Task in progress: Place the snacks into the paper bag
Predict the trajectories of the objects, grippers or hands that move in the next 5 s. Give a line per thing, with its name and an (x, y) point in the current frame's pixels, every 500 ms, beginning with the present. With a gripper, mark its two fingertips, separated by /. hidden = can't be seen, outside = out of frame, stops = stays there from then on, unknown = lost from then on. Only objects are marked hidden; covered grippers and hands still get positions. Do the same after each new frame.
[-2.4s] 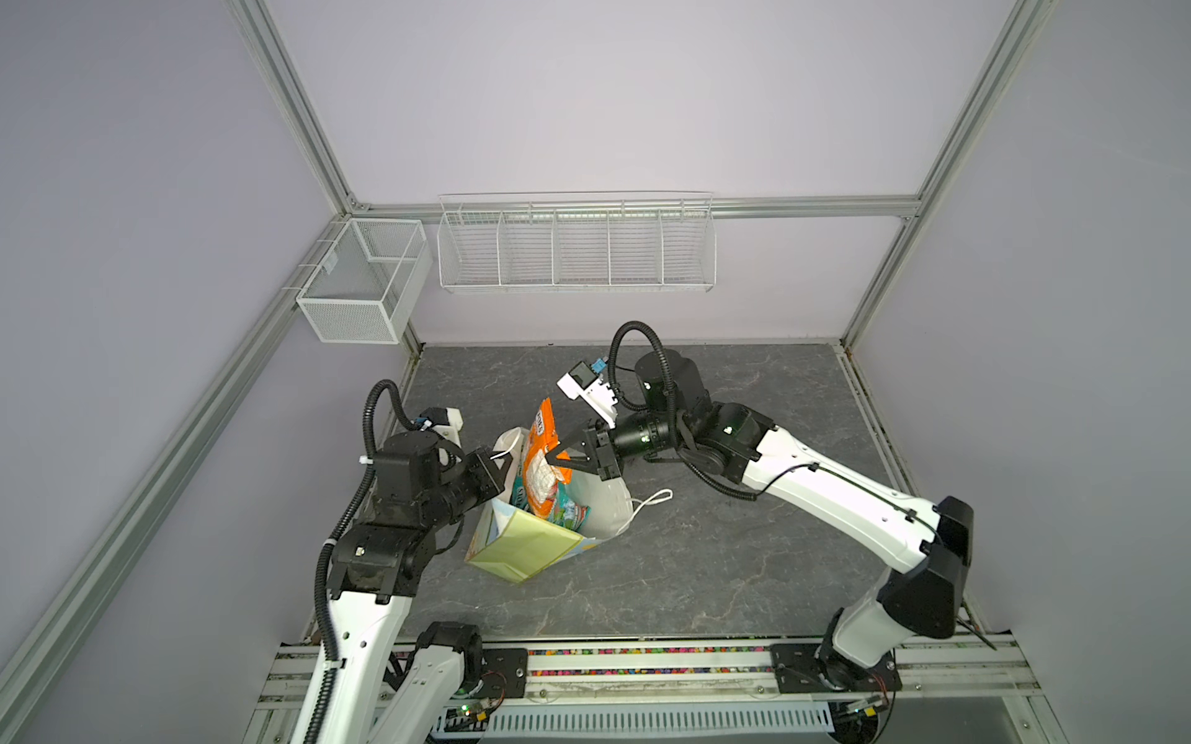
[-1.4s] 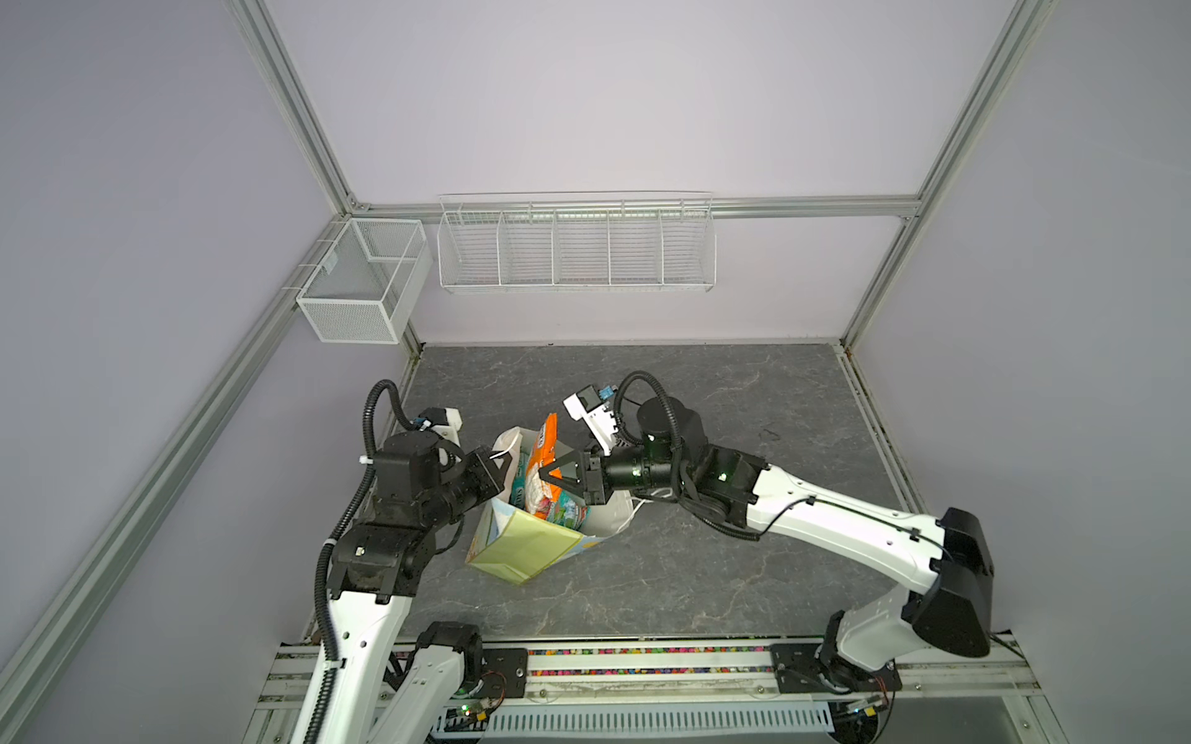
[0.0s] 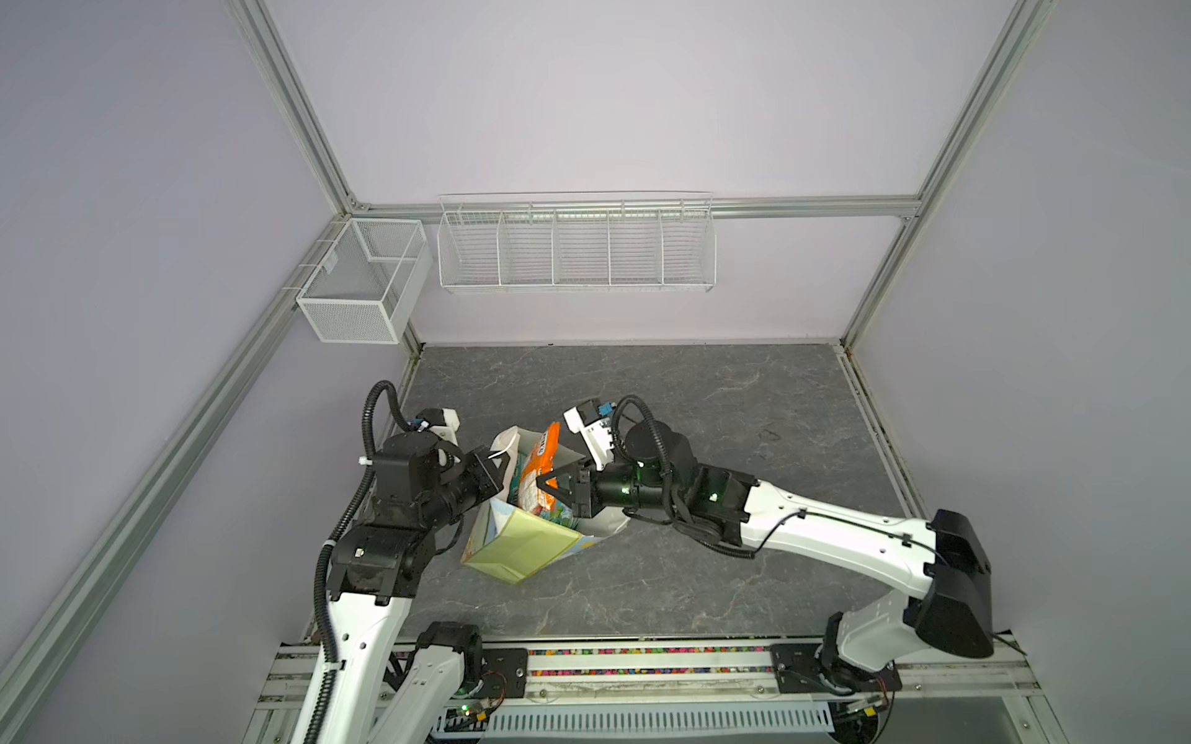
paper bag: (540, 511) (538, 511) (536, 511) (535, 510) (534, 510) (530, 510) (542, 496) (558, 481) stops
orange snack pouch: (540, 478) (536, 479) (542, 480) (558, 505) (564, 515) (563, 517) (558, 513) (564, 501) (568, 493) stops
teal snack pouch: (543, 500) (541, 500) (538, 500) (535, 498) (534, 497) (533, 498) (544, 488) (560, 473) stops
robot's left gripper: (505, 456)/(506, 455) (505, 456)/(506, 455) (504, 456)/(505, 455) (502, 457)/(503, 456) (501, 457)/(502, 456) (501, 457)/(502, 456) (502, 454)/(503, 454) (502, 442)/(520, 431) (505, 433)/(510, 430) stops
robot's right gripper: (535, 480)/(536, 480) (527, 481)/(528, 480) (516, 489)/(545, 475) (555, 477)/(589, 458) (594, 481)/(635, 467) (595, 509)/(623, 500) (596, 502)/(597, 502) (592, 456)/(593, 456) (588, 442)/(594, 441) (610, 436)/(641, 428) (669, 411)/(704, 411)

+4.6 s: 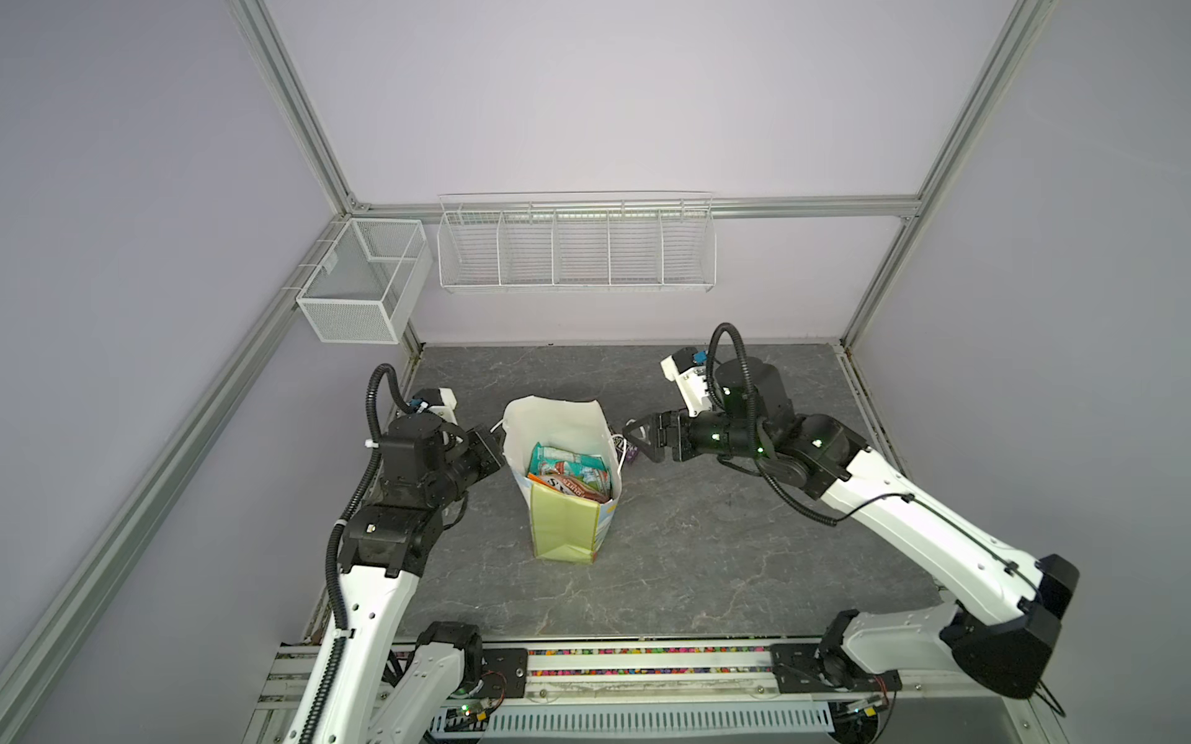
robot's right gripper: (624, 429)/(656, 420) (669, 413)/(703, 414) (662, 426)/(691, 431) (660, 430)/(682, 437) (657, 436)/(675, 444) (654, 436)/(671, 444) (650, 434)/(664, 441) (647, 430)/(660, 439) (643, 425)/(651, 435) (641, 414)/(647, 424) (654, 414)/(664, 425)

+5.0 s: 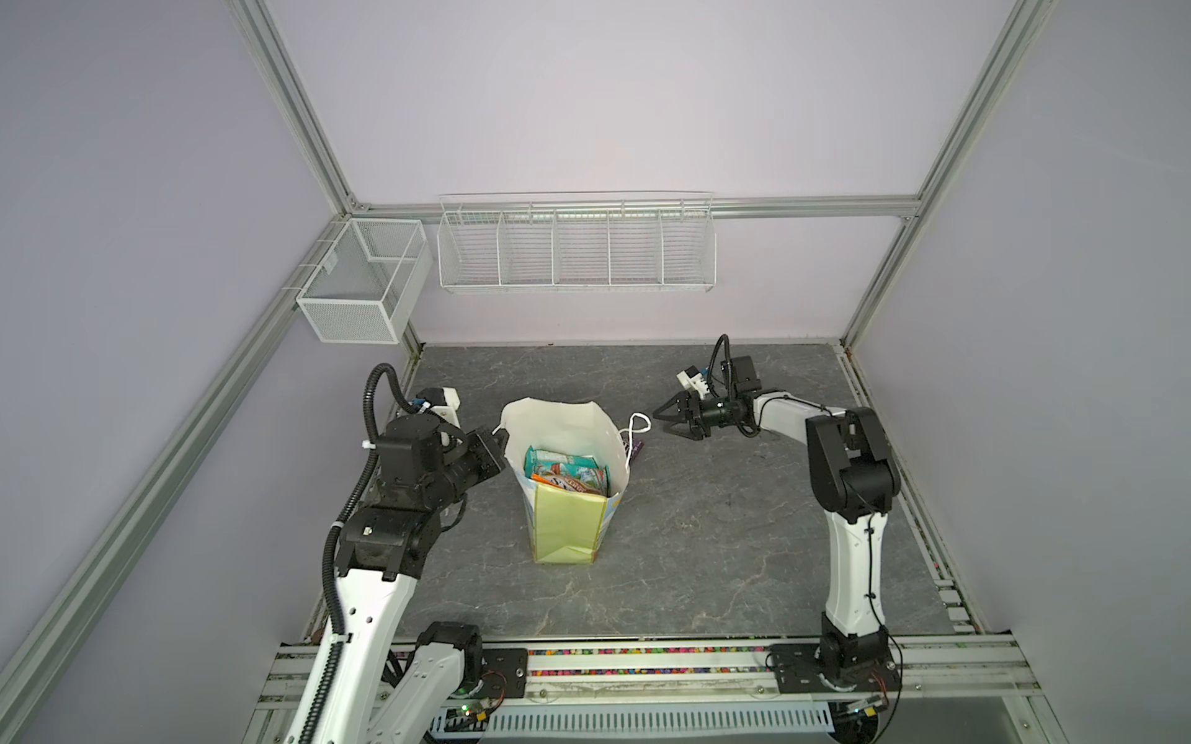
purple candy packet: (620, 443) (620, 443) (620, 443) (620, 443) (620, 443) (625, 441) (632, 435) (639, 424) (644, 413) (647, 405) (642, 402)
robot's right gripper: (654, 414)/(664, 425) (664, 428)/(674, 437) (646, 437)/(656, 444) (637, 438)/(644, 444) (640, 440)/(641, 441) (644, 443)/(645, 443) (652, 424)/(653, 424) (660, 415)/(661, 415) (670, 407)/(670, 407) stops

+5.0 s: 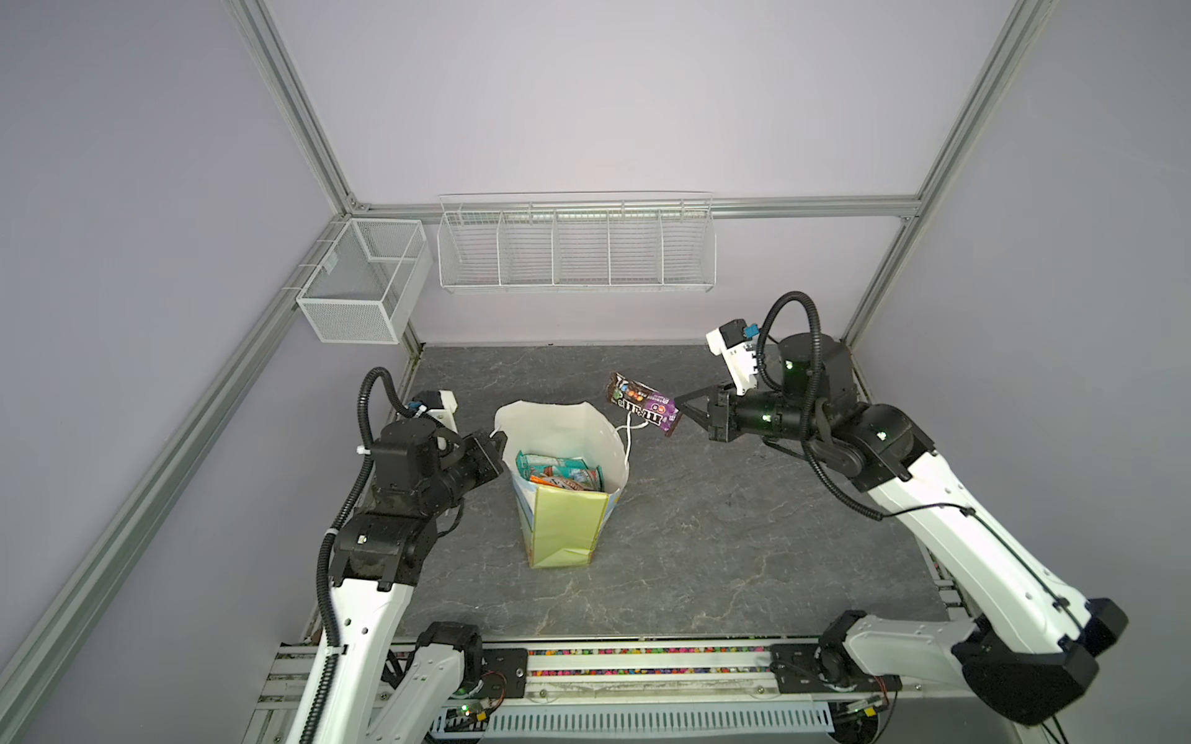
purple candy packet: (644, 402) (621, 409) (599, 417) (583, 424) (575, 432) (566, 439) (563, 443) (564, 446) (567, 449) (568, 456) (584, 470)
robot's right gripper: (676, 401)/(677, 400) (660, 410)/(662, 409) (631, 413)/(632, 412) (611, 419)/(612, 419) (602, 423)/(603, 423) (592, 430)/(593, 430) (586, 436)/(588, 435) (588, 434)/(589, 434) (588, 439)/(590, 439) (587, 440)/(589, 440) (573, 442)/(600, 433)

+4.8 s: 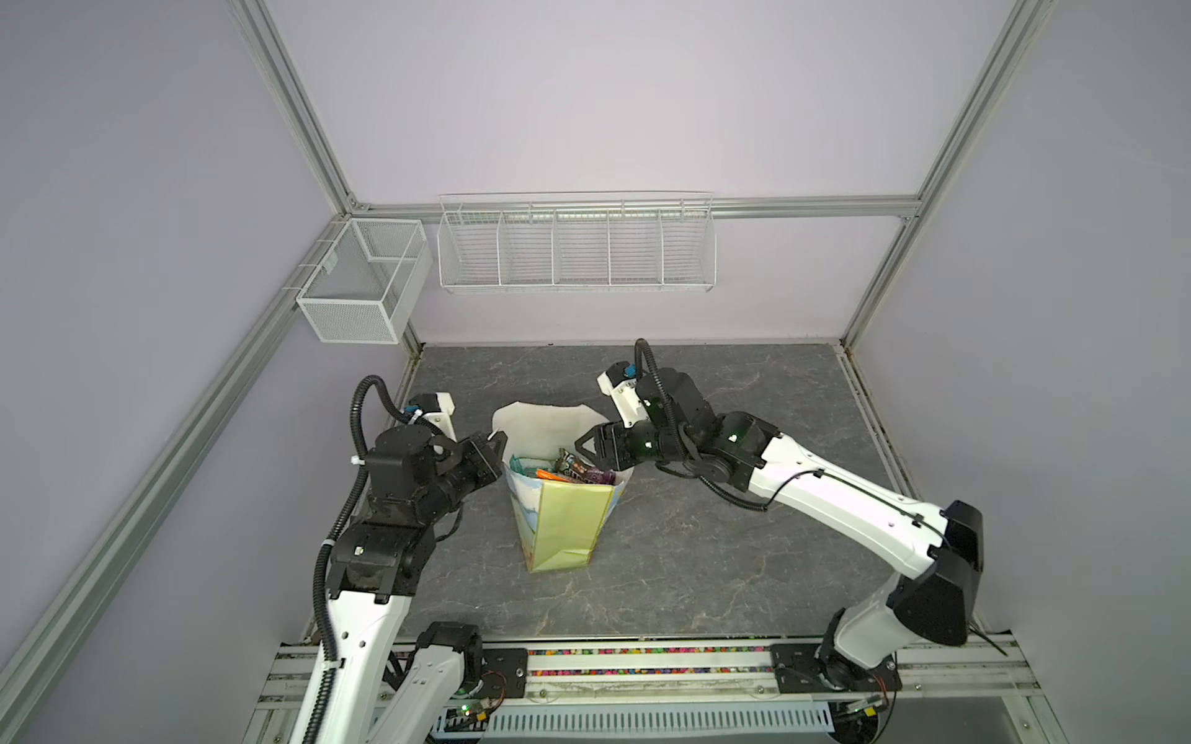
paper bag: (560, 482) (560, 482) (560, 482) (560, 482) (560, 482) (559, 482) (574, 472) (599, 457) (622, 448) (633, 444) (638, 439)
orange snack pouch: (564, 487) (564, 487) (564, 487) (564, 487) (564, 487) (562, 487) (573, 474) (594, 456) (614, 445) (626, 440) (633, 436)
purple candy packet: (584, 471) (583, 469) (583, 469) (583, 469) (583, 469) (581, 466) (594, 456) (618, 442) (639, 433) (650, 429) (657, 426)
teal snack pouch: (549, 478) (549, 478) (549, 478) (549, 478) (549, 478) (549, 478) (564, 466) hidden hidden hidden (629, 430)
robot's left gripper: (502, 436)/(503, 436) (502, 436)/(503, 435) (503, 436)/(504, 435) (503, 436)/(504, 435) (505, 436)/(506, 435) (507, 434)/(508, 433) (514, 421)/(515, 420) (546, 400)/(547, 400) (570, 390)/(571, 390) stops
robot's right gripper: (575, 442)/(600, 434) (574, 441)/(603, 431) (604, 425)/(639, 413) (625, 423)/(665, 413) (610, 437)/(637, 430) (622, 432)/(623, 432) (634, 418)/(636, 418) (656, 403)/(658, 402) (678, 393)/(679, 392) (692, 400)/(694, 399) (711, 388)/(713, 388)

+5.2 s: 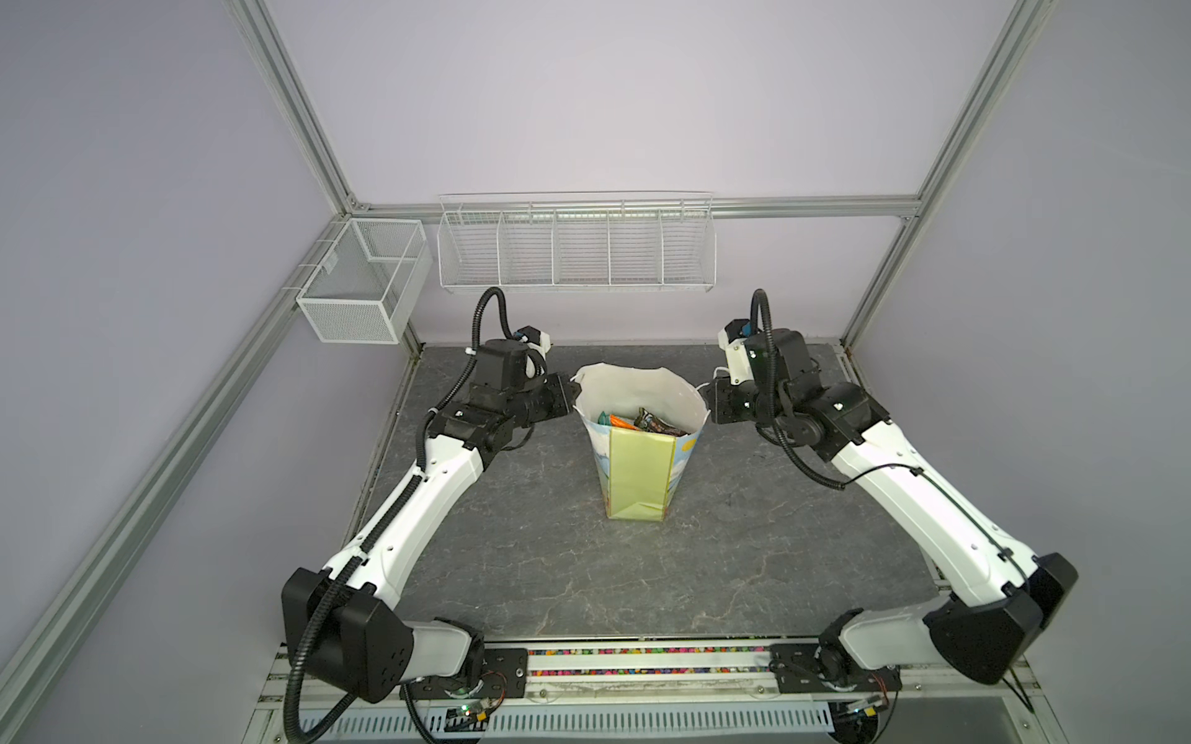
robot's left gripper: (578, 388)/(579, 388) (561, 391)/(586, 385) (553, 395)/(586, 387) (549, 397)/(590, 387) (553, 398)/(594, 387) (540, 419)/(585, 411) (544, 420)/(588, 415) (538, 411)/(583, 409) (514, 407)/(563, 405) (478, 420)/(533, 415) (457, 431)/(513, 424)
robot's right gripper: (706, 388)/(712, 388) (694, 391)/(723, 389) (689, 393)/(724, 391) (682, 396)/(713, 393) (667, 405)/(673, 404) (668, 403)/(669, 403) (654, 407)/(681, 401) (656, 407)/(692, 399) (671, 404)/(710, 391) (709, 425)/(752, 410) (745, 436)/(794, 424)

